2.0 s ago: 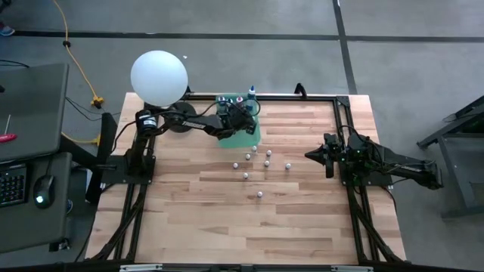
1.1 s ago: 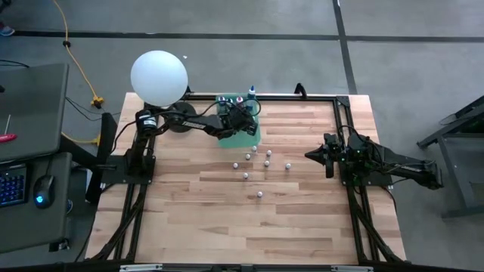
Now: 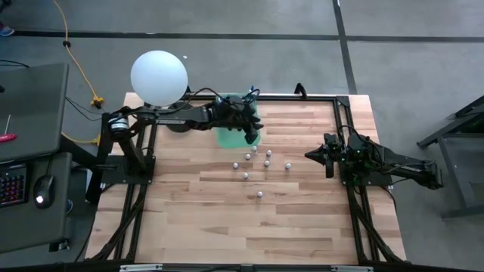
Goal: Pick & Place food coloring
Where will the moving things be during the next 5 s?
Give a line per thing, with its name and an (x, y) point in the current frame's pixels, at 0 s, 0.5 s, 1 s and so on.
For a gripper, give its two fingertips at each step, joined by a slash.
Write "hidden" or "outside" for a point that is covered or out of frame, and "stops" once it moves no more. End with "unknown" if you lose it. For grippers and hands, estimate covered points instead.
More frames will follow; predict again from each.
robot's left gripper: (260, 120)/(263, 125) (253, 129)/(254, 135) (237, 132)/(236, 138) (213, 132)/(212, 140) (210, 159)/(209, 166) (219, 164)/(219, 171) (228, 167)/(227, 174) (234, 161)/(234, 168) stops

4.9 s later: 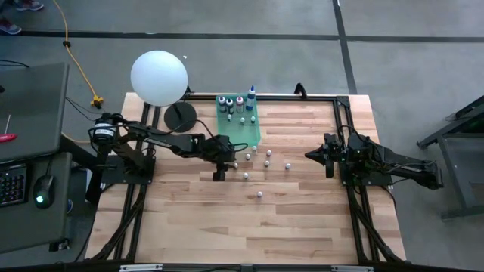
small white-capped food coloring bottle: (235, 165) (235, 165) (235, 165) (235, 165) (235, 166) (235, 166) (235, 166) (232, 155) hidden hidden hidden
robot's left gripper: (236, 160)/(236, 167) (238, 161)/(238, 168) (238, 162)/(237, 168) (238, 162)/(237, 169) (238, 163)/(237, 168) (238, 164)/(238, 166) (237, 165)/(237, 167) (234, 157)/(234, 159) (229, 136)/(229, 138) (228, 120)/(229, 121) (237, 118)/(239, 119)

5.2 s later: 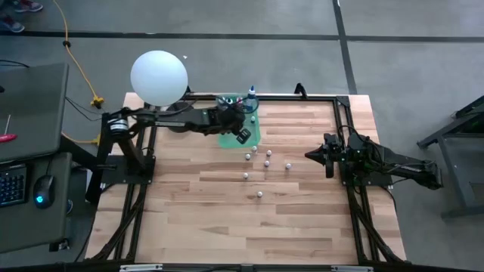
robot's left gripper: (239, 120)/(241, 122) (247, 126)/(248, 127) (251, 122)/(252, 123) (251, 125)/(252, 126) (251, 122)/(253, 123) (249, 121)/(251, 122) (249, 121)/(250, 122) (248, 120)/(251, 123) (249, 120)/(252, 123) (254, 112)/(256, 115) (254, 112)/(256, 115)

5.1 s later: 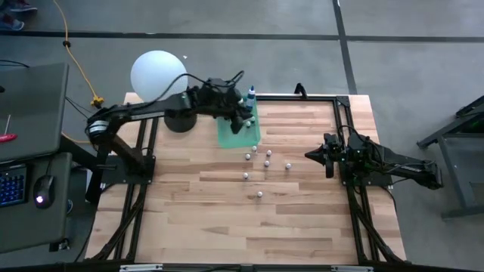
robot's left gripper: (251, 112)/(252, 116) (221, 124)/(222, 129) (212, 158)/(212, 163) (226, 175)/(225, 181) (233, 179)/(232, 184) (242, 171)/(242, 177) (246, 167)/(244, 172) (247, 166)/(244, 177) (248, 168)/(245, 178) (248, 171)/(246, 181) (248, 172)/(246, 180)

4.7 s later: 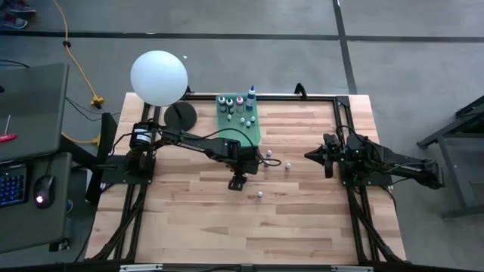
robot's left gripper: (249, 171)/(246, 181) (248, 173)/(247, 179) (247, 174)/(246, 178) (247, 174)/(246, 177) (249, 168)/(248, 171) (249, 143)/(249, 147) (237, 125)/(238, 127) (232, 125)/(235, 127) (226, 126)/(228, 127) (224, 117)/(227, 119) (224, 117)/(227, 118)

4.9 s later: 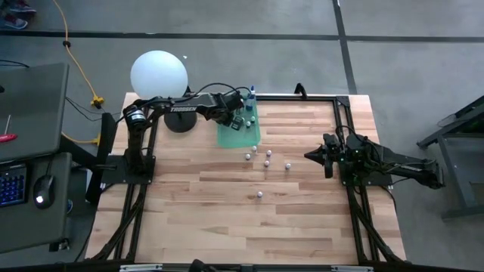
robot's left gripper: (224, 117)/(227, 119) (223, 116)/(226, 117) (224, 117)/(227, 119) (223, 117)/(227, 119) (222, 116)/(228, 119) (226, 115)/(231, 118) (232, 114)/(237, 118) (250, 137)/(251, 143) (246, 158)/(245, 165) (242, 164)/(242, 171) (248, 152)/(249, 158)

